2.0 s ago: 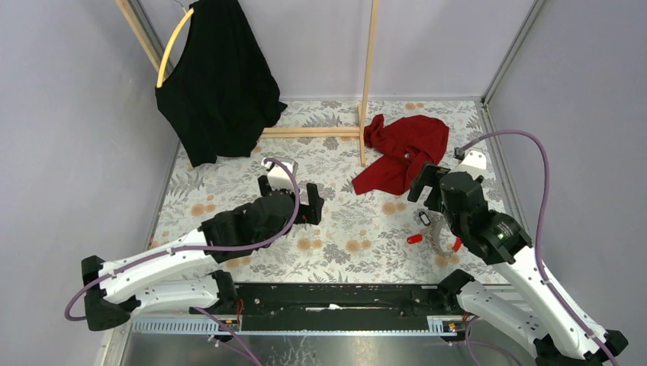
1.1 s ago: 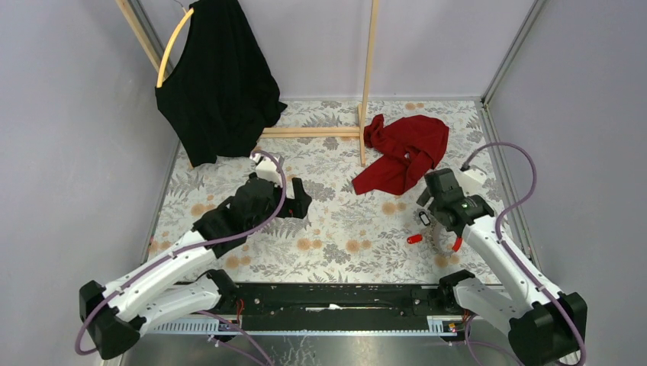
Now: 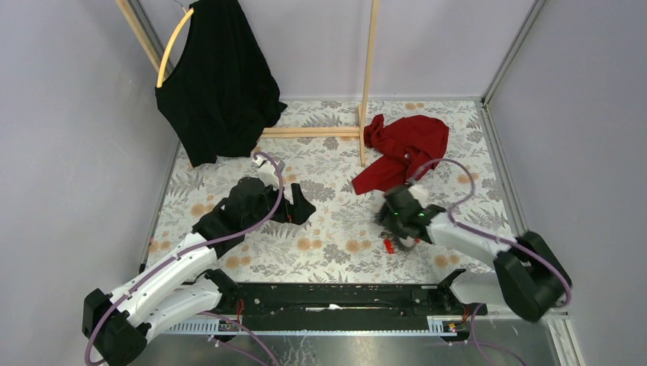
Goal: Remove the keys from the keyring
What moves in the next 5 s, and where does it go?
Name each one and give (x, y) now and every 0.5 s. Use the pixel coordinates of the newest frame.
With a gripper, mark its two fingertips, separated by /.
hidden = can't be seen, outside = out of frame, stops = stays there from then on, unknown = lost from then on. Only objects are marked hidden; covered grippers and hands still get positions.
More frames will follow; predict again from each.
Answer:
large metal keyring with red handle: (405, 233) (373, 228) (373, 228) (372, 229) (364, 230) (357, 228) (355, 219) (351, 197) hidden hidden (342, 207)
key with red tag: (388, 245) (354, 243) (354, 243) (353, 243) (346, 242) (339, 242) (338, 237) (337, 211) hidden hidden hidden
key with black tag: (382, 218) (347, 221) (347, 221) (346, 223) (340, 224) (335, 223) (333, 225) (340, 220) hidden hidden hidden
robot's left gripper: (291, 202)/(315, 207) (294, 204)/(317, 207) (328, 212)/(346, 215) (348, 214)/(362, 218) (352, 216)/(352, 216) (345, 218)/(345, 218) (331, 218)/(344, 217) (325, 182)/(337, 173) (336, 199)/(345, 187) (343, 202)/(350, 193) (346, 206)/(346, 206)
robot's right gripper: (376, 220)/(392, 228) (369, 216)/(391, 224) (389, 231)/(404, 236) (378, 227)/(391, 231) (369, 217)/(384, 222) (363, 229)/(376, 233) (362, 216)/(362, 216) (356, 206)/(356, 206) (352, 211)/(352, 211) (351, 213)/(351, 213) (345, 219)/(352, 213)

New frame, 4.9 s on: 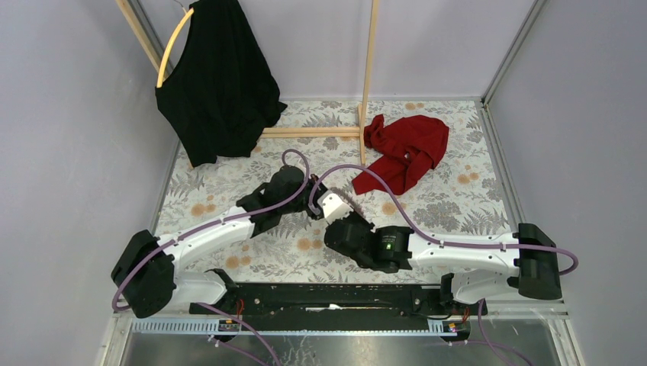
large metal keyring with red handle: (344, 205) (332, 220) (325, 244) (327, 257) (329, 253) (332, 239) (334, 223) (334, 209) (337, 197) (339, 191) (340, 189)
key with red tag: hidden hidden hidden hidden hidden hidden (344, 248) (350, 239) (351, 221) (356, 215) (357, 216)
robot's left gripper: (347, 205)/(347, 205) (327, 217)/(327, 217) (320, 243)/(321, 243) (324, 258)/(324, 258) (325, 252)/(326, 258) (327, 243)/(327, 247) (329, 228)/(329, 228) (327, 215)/(327, 215) (329, 202)/(329, 202) (331, 197)/(331, 197) (332, 195)/(332, 195)
robot's right gripper: (347, 217)/(350, 214) (345, 223)/(370, 205) (342, 241)/(358, 220) (332, 253)/(337, 241) (335, 244)/(335, 244) (341, 227)/(341, 227) (347, 215)/(347, 215) (355, 209)/(370, 198) (365, 223)/(374, 202) (362, 234)/(369, 208) (354, 229)/(361, 205)

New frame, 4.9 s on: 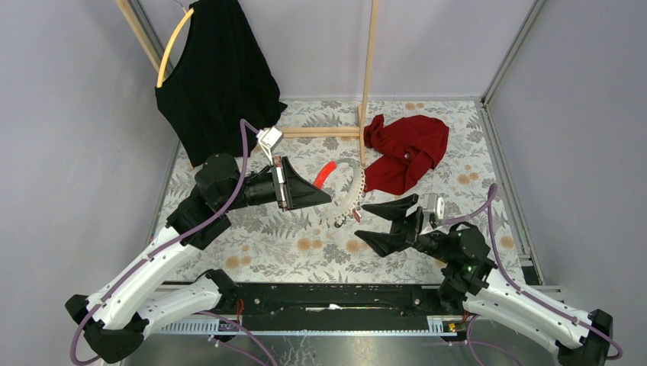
large metal keyring with red handle: (340, 189) (340, 189) (340, 189) (340, 189) (338, 192) (334, 199) (331, 203) (329, 206) (329, 209) (330, 211) (331, 214)
key with red tag: (357, 215) (355, 217) (356, 216) (351, 220) (349, 220) (351, 226) (351, 230) (351, 231) (348, 229) stops
robot's left gripper: (331, 196)/(331, 196) (332, 195)/(332, 195) (332, 195)/(332, 195) (332, 195)/(332, 195) (330, 198)/(330, 198) (325, 206)/(325, 206) (322, 210)/(322, 210) (321, 212)/(321, 212) (320, 216)/(320, 216) (322, 218)/(322, 218) (325, 221)/(325, 221)
robot's right gripper: (354, 230)/(361, 206) (349, 223)/(354, 205) (346, 223)/(349, 209) (340, 227)/(341, 222) (342, 216)/(342, 216) (346, 230)/(346, 230) stops

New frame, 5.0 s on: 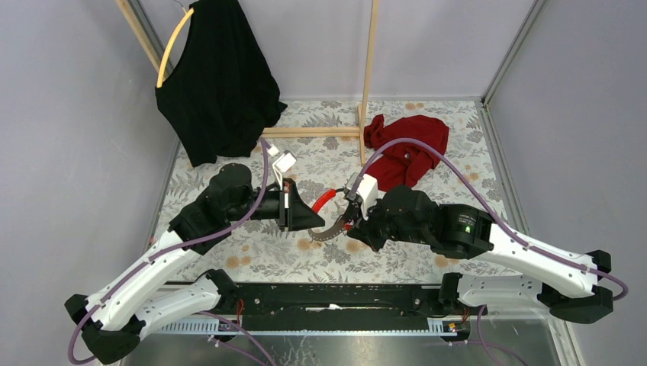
large metal keyring with red handle: (332, 214) (333, 216) (333, 217) (333, 220) (333, 221) (332, 223) (331, 223) (332, 219) (334, 219) (335, 228) (334, 234)
robot's left gripper: (325, 221)/(325, 221) (326, 222)/(326, 222) (327, 223)/(327, 223) (328, 226)/(328, 226) (330, 225)/(330, 225) (331, 229)/(331, 229) (331, 228)/(331, 228) (328, 229)/(328, 229) (331, 236)/(334, 232) (313, 228)/(317, 230) (309, 219)/(311, 226)
robot's right gripper: (348, 232)/(348, 232) (348, 234)/(348, 234) (351, 234)/(351, 234) (355, 235)/(355, 235) (357, 235)/(357, 235) (357, 235)/(357, 235) (353, 232)/(353, 232) (361, 221)/(361, 221) (352, 205)/(352, 205) (342, 209)/(342, 209) (331, 225)/(331, 225)

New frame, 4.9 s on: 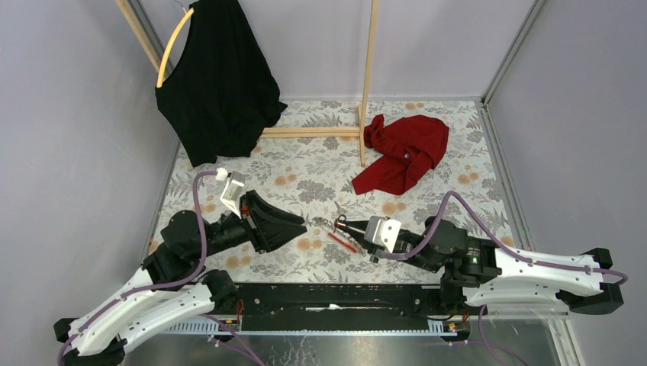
large metal keyring with red handle: (336, 234) (330, 236) (325, 235) (323, 232) (323, 230) (321, 229) (321, 231) (320, 232) (322, 236) stops
key with red tag: (341, 225) (331, 230) (330, 220) (328, 217) (327, 215) (327, 214) hidden hidden hidden hidden hidden
robot's left gripper: (306, 219)/(308, 226) (313, 219)/(315, 226) (314, 220)/(317, 228) (322, 220)/(326, 229) (324, 216)/(328, 224) (325, 214)/(329, 221) (329, 217)/(329, 217) (331, 217)/(331, 217) (331, 222)/(331, 222) (329, 225)/(329, 225) (327, 227)/(327, 227)
robot's right gripper: (334, 222)/(334, 222) (325, 228)/(325, 228) (325, 219)/(325, 219) (328, 213)/(328, 213) (327, 211)/(327, 211) (325, 211)/(325, 211) (327, 211)/(327, 211) (330, 210)/(330, 210) (335, 217)/(335, 217) (333, 221)/(333, 221) (331, 225)/(331, 225)

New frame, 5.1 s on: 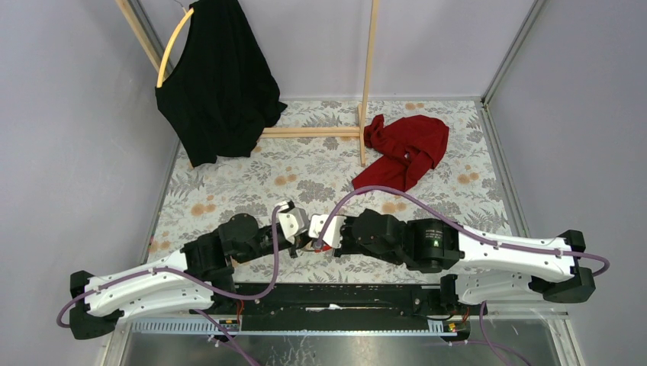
robot's left gripper: (327, 226)/(327, 226) (326, 222)/(326, 222) (324, 221)/(324, 221) (322, 220)/(322, 220) (322, 218)/(322, 218) (318, 215)/(322, 220) (318, 208)/(325, 218) (321, 205)/(328, 215) (326, 205)/(330, 213) (330, 208)/(332, 211) (330, 207)/(330, 207)
robot's right gripper: (331, 226)/(331, 226) (331, 219)/(331, 219) (331, 217)/(331, 217) (330, 215)/(330, 215) (330, 214)/(330, 214) (338, 203)/(338, 203) stops

